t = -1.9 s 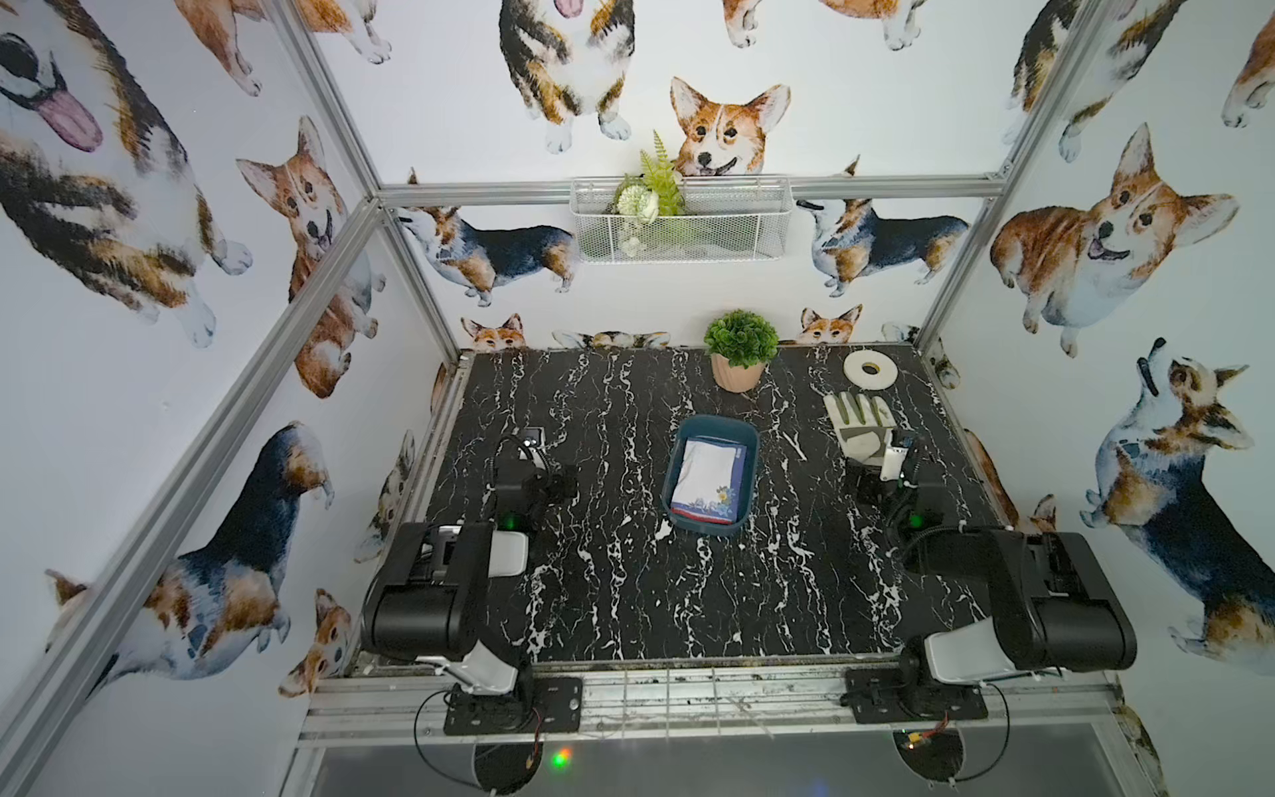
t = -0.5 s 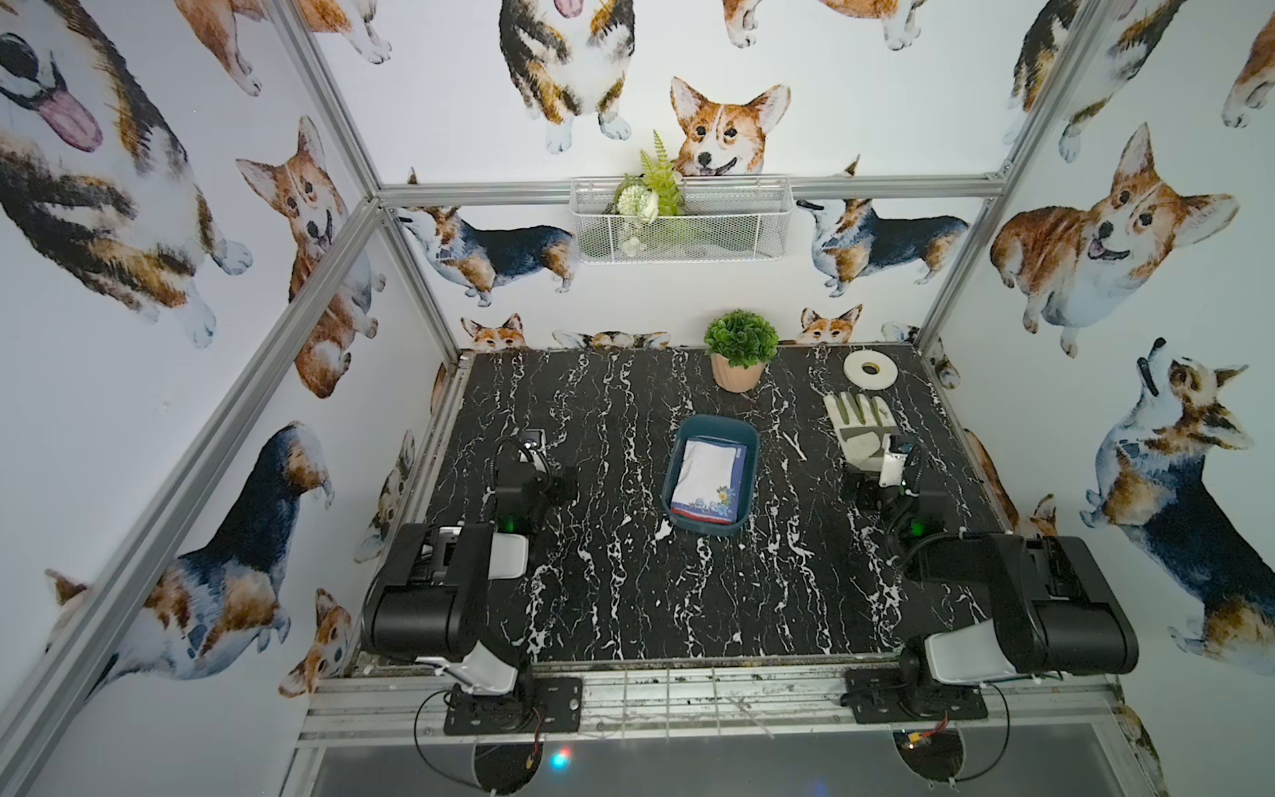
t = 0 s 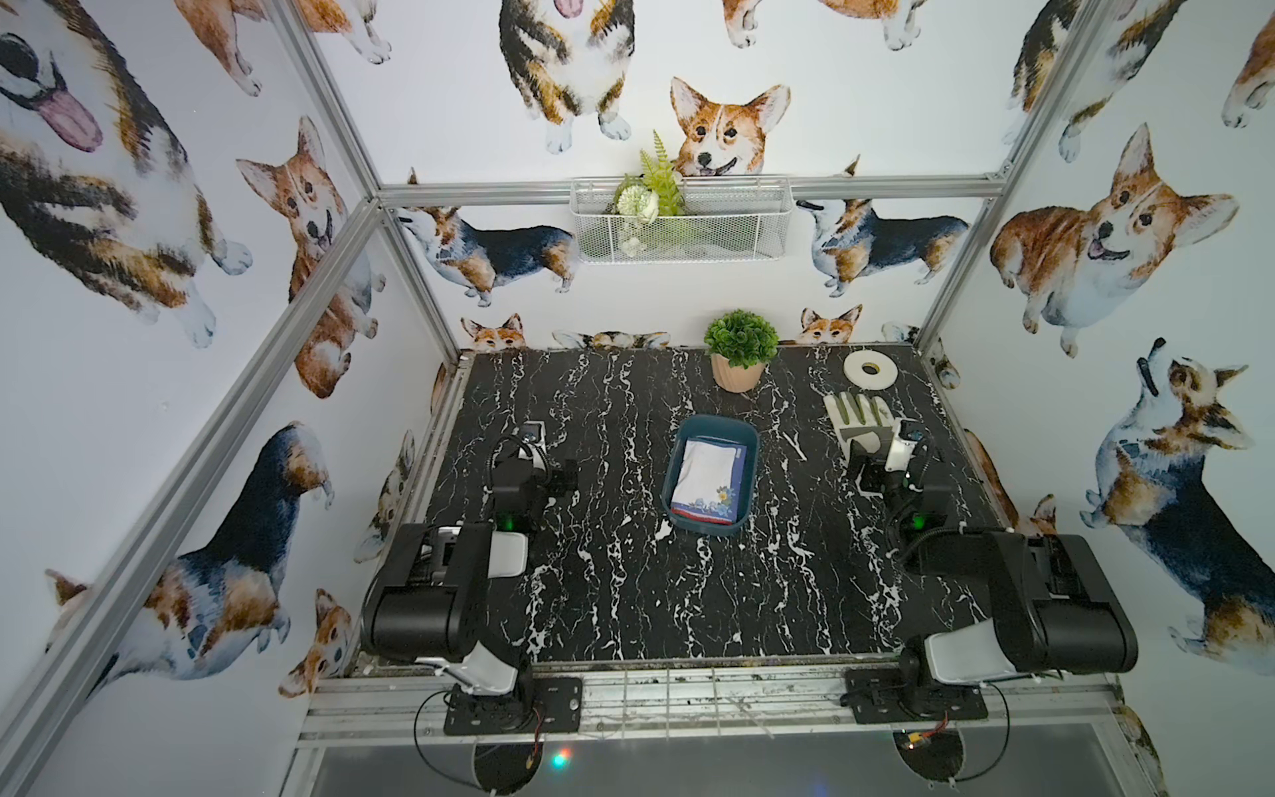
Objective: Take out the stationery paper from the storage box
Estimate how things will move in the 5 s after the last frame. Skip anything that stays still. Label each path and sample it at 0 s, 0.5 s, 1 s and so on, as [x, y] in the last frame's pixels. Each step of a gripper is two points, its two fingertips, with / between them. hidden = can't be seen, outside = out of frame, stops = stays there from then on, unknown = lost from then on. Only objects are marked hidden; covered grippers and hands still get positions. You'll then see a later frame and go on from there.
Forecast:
robot's left gripper: [522, 450]/[570, 451] [522, 457]/[569, 457] [490, 424]/[541, 414] [450, 403]/[506, 381] [464, 416]/[521, 400] [470, 420]/[526, 405] [480, 405]/[535, 394] [528, 434]/[567, 427] [527, 453]/[567, 444] [524, 460]/[565, 451] [522, 462]/[563, 453]
robot's right gripper: [853, 444]/[900, 448] [852, 454]/[899, 459] [855, 433]/[902, 439] [945, 385]/[987, 418] [885, 399]/[891, 423] [895, 381]/[888, 407] [925, 404]/[943, 436] [792, 480]/[833, 490] [736, 475]/[768, 479] [746, 486]/[755, 487] [777, 483]/[780, 482]

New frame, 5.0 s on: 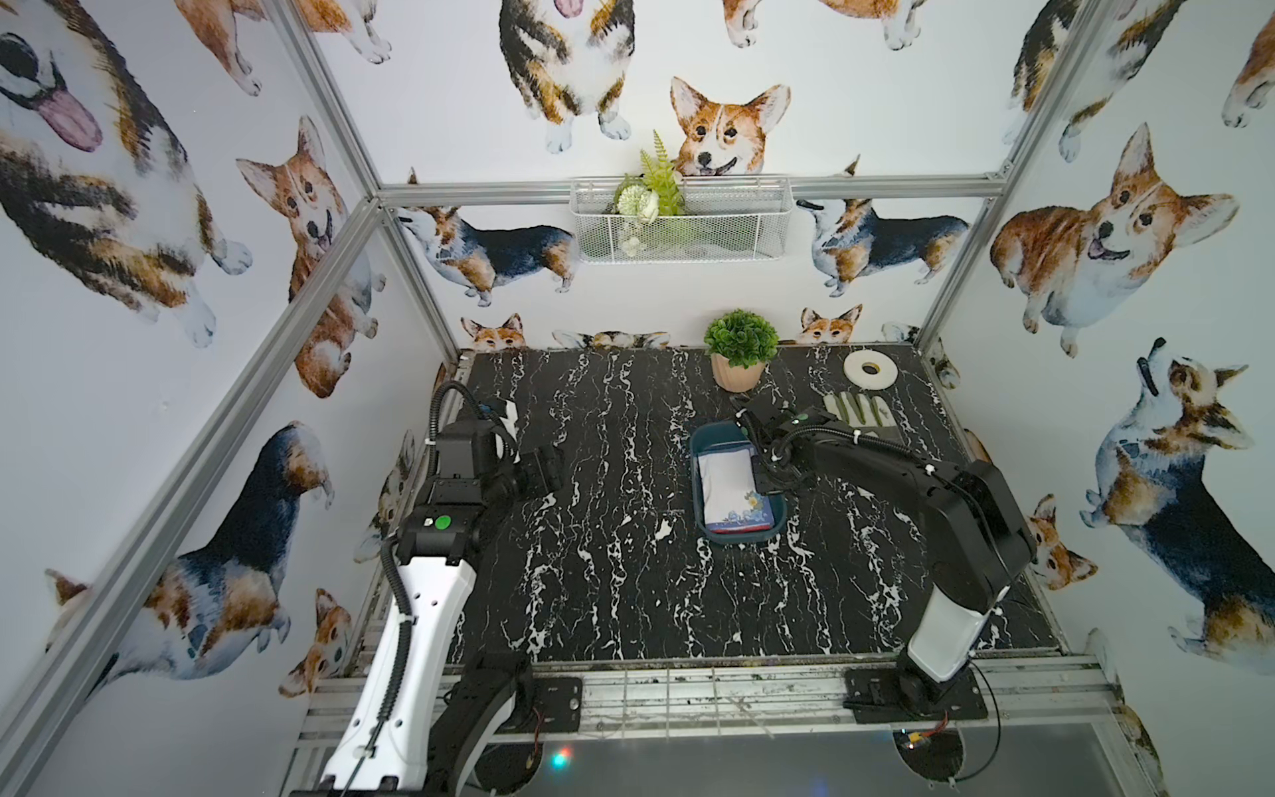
blue-bordered stationery paper: [735, 488] [755, 494] [755, 494] [755, 494] [755, 494] [755, 494] [758, 494] [760, 493] [743, 480] [715, 462] [689, 444]
robot's left gripper: [522, 462]/[563, 453] [521, 463]/[562, 454] [520, 465]/[561, 457] [521, 469]/[562, 460] [522, 471]/[563, 462] [521, 471]/[562, 462] [521, 471]/[562, 462] [521, 471]/[562, 462] [531, 470]/[571, 462] [610, 439]/[617, 425] [652, 424]/[649, 416]
robot's right gripper: [778, 483]/[782, 483] [791, 479]/[818, 476] [803, 452]/[815, 452] [764, 483]/[784, 481] [750, 488]/[785, 485] [756, 481]/[789, 481] [757, 485]/[778, 487] [768, 475]/[783, 476] [778, 459]/[779, 459] [739, 440]/[739, 440] [702, 421]/[702, 422]

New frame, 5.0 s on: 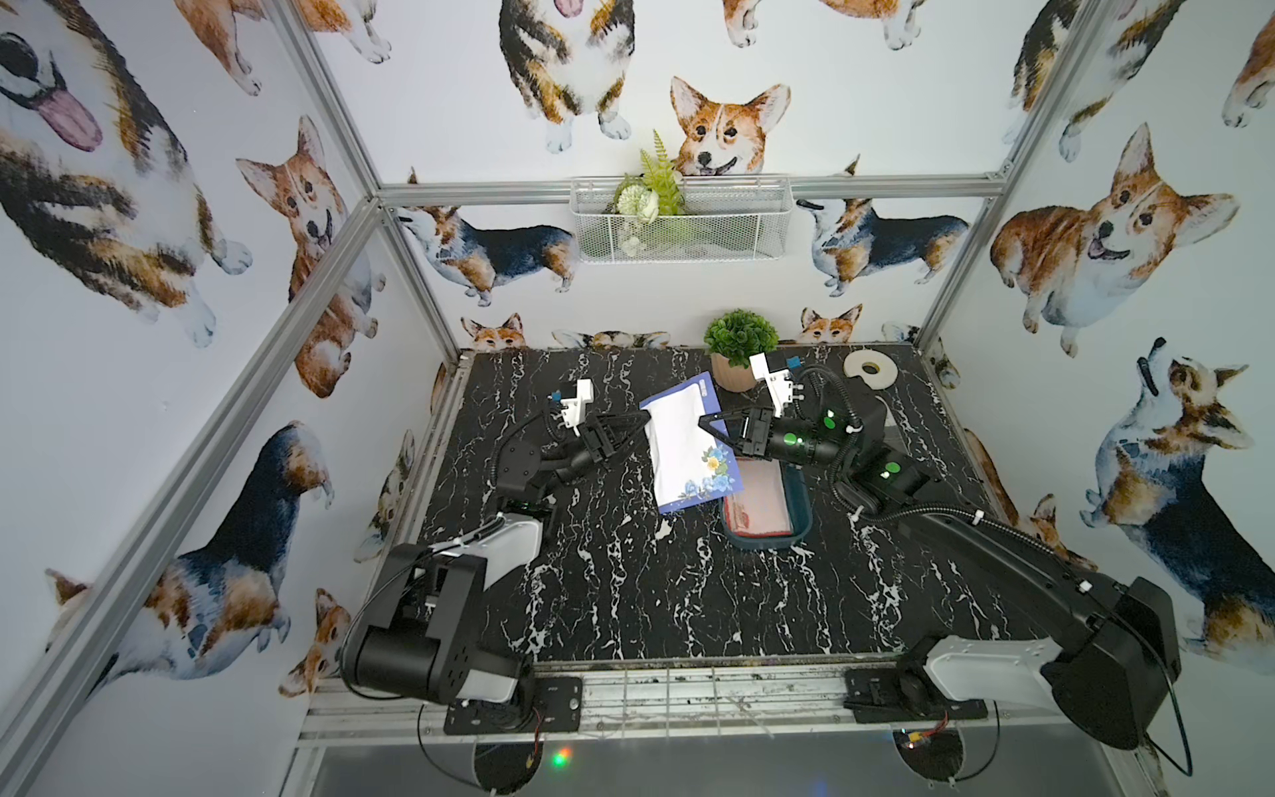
blue-bordered stationery paper: [689, 444] [688, 436] [687, 432] [644, 445] [623, 460] [616, 469] stops
robot's left gripper: [649, 425]/[647, 416] [674, 423]/[673, 421] [673, 419]/[673, 419] [630, 432]/[630, 432] [615, 446]/[615, 445] [608, 450]/[609, 450] [582, 453]/[602, 448] [543, 432]/[577, 425] [540, 446]/[575, 435] stops
robot's right gripper: [703, 422]/[703, 423] [697, 414]/[697, 414] [706, 418]/[711, 420] [727, 425]/[751, 429] [747, 468]/[780, 471] [751, 486]/[785, 486] [742, 486]/[776, 486] [749, 484]/[787, 484] [749, 490]/[786, 489] [756, 479]/[781, 480] [769, 480]/[771, 480]

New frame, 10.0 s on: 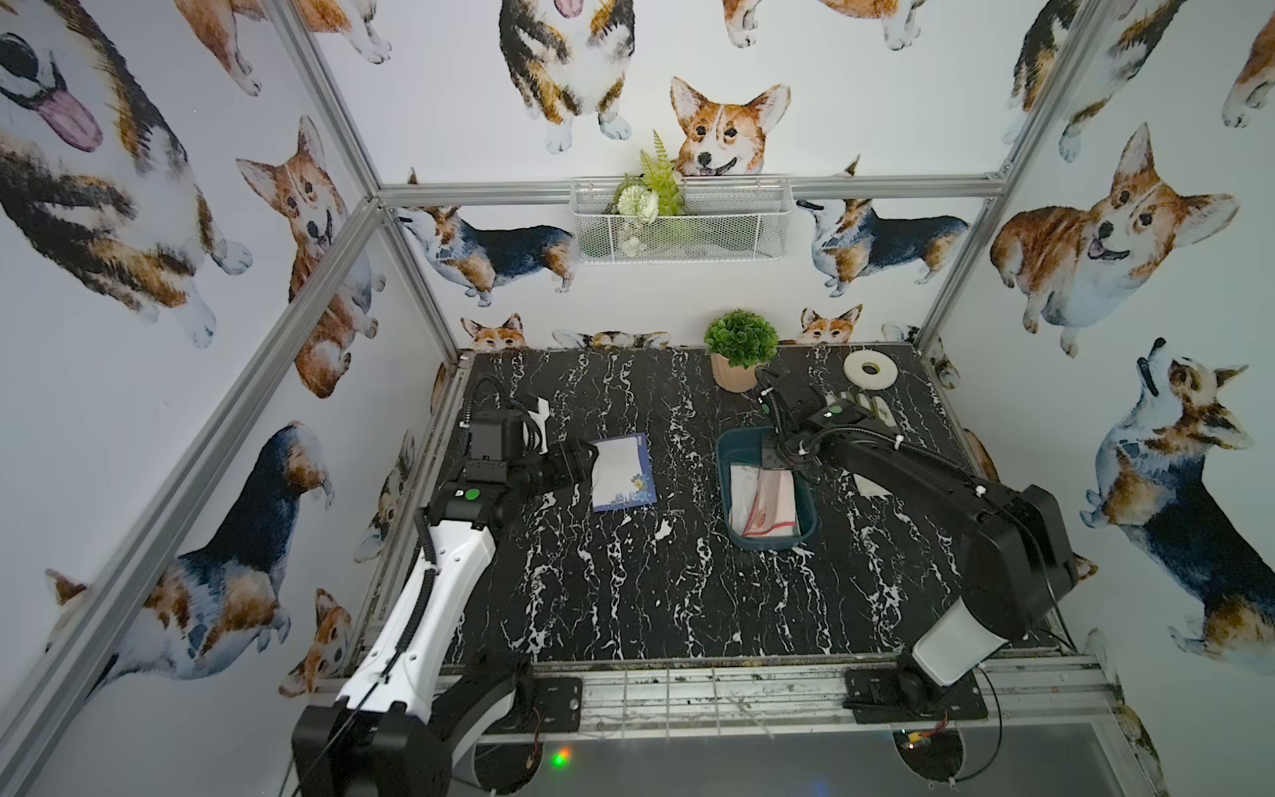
red-bordered stationery paper: [771, 498] [776, 475] [763, 461] [759, 456] [755, 452] [744, 465] [730, 483] [729, 478] [727, 479] [722, 479] [682, 469]
robot's left gripper: [565, 461]/[597, 451] [647, 440]/[655, 427] [724, 441]/[725, 432] [749, 437]/[749, 435] [748, 419]/[748, 419] [733, 434]/[733, 434] [724, 447]/[725, 447] [721, 444]/[721, 444] [718, 444]/[718, 444] [710, 443]/[710, 443] [692, 440]/[692, 440]
robot's right gripper: [778, 454]/[779, 454] [782, 426]/[783, 426] [771, 412]/[772, 412] [772, 415]/[773, 415] [780, 419]/[803, 422] [788, 415]/[793, 419] [784, 432]/[771, 424] [769, 458]/[759, 451] [756, 455]/[753, 454] stops

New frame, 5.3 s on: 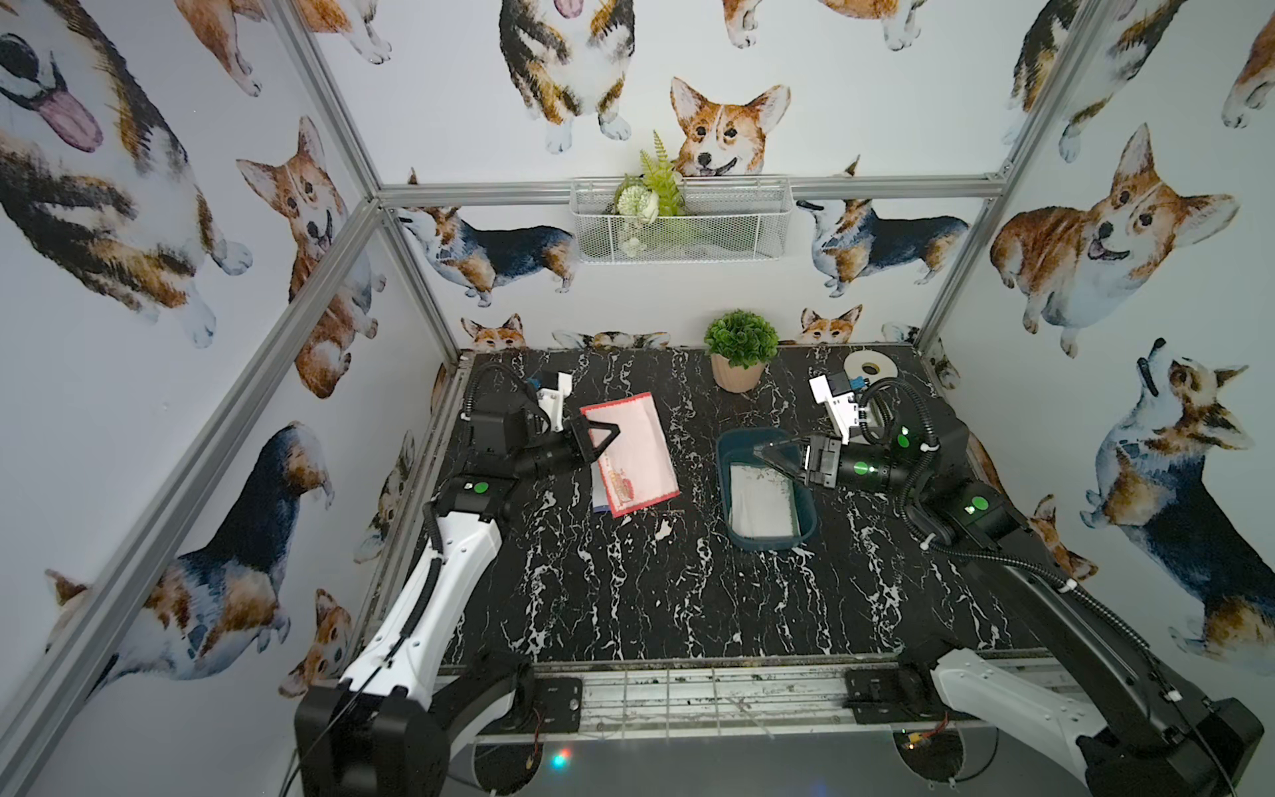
red-bordered stationery paper: [630, 454] [602, 457] [597, 466] [592, 481] stops
robot's left gripper: [617, 429]/[617, 429] [587, 438]/[587, 438] [582, 448]/[582, 448] [572, 464]/[578, 461] [509, 431]/[543, 416] [536, 454]/[567, 442] [546, 463]/[574, 452] [550, 472]/[578, 460] stops
robot's right gripper: [757, 450]/[767, 449] [756, 469]/[791, 472] [762, 490]/[806, 492] [762, 492]/[806, 493] [762, 493]/[807, 493] [748, 521]/[792, 516] [750, 496]/[795, 491] [745, 491]/[787, 486] [755, 485]/[775, 483] [755, 478]/[782, 475] [770, 482]/[779, 481]

